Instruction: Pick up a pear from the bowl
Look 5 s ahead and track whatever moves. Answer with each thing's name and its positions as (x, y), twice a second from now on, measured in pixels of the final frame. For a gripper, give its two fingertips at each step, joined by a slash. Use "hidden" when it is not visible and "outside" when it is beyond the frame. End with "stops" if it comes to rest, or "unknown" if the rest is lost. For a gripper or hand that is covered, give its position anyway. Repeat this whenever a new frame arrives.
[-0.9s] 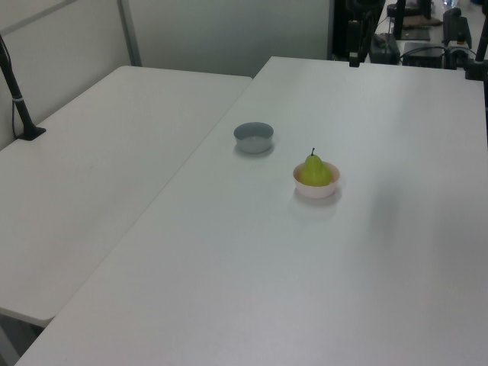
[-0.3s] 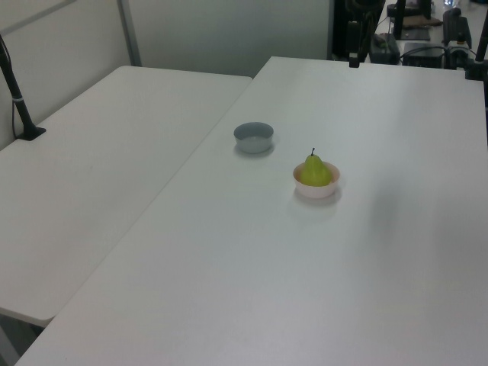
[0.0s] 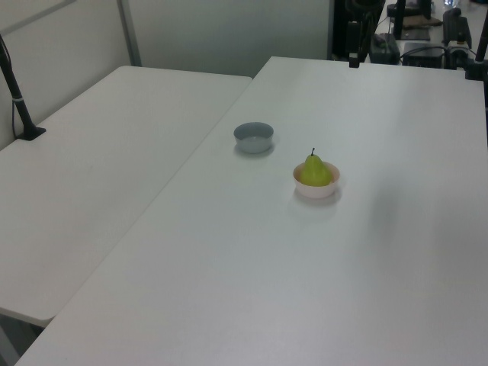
green pear: (315, 174) (315, 174) (315, 174) (315, 174) (315, 174) (314, 174) (314, 174) (313, 173) (313, 167) (312, 157) (313, 139)
gripper: (365, 53)/(354, 67) (356, 58)/(346, 72) (336, 87)/(331, 103) (323, 124)/(321, 142) (315, 152)/(315, 171) (317, 162)/(317, 177) (315, 163)/(315, 174) (315, 162)/(315, 174) (314, 157)/(314, 168) (314, 146)/(314, 157) (314, 127)/(312, 137)

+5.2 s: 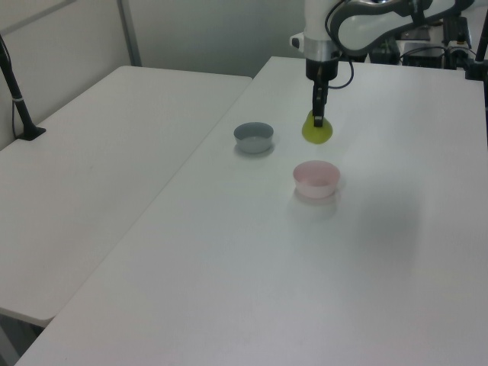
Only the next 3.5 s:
green pear: (317, 128) (335, 114) (333, 129) stops
gripper: (320, 116)/(318, 126) (339, 102)/(337, 110) (336, 117)/(335, 125) (335, 114)/(334, 127) (331, 97)/(329, 113) (331, 88)/(327, 105) (350, 69)/(341, 86) (353, 70)/(344, 86)

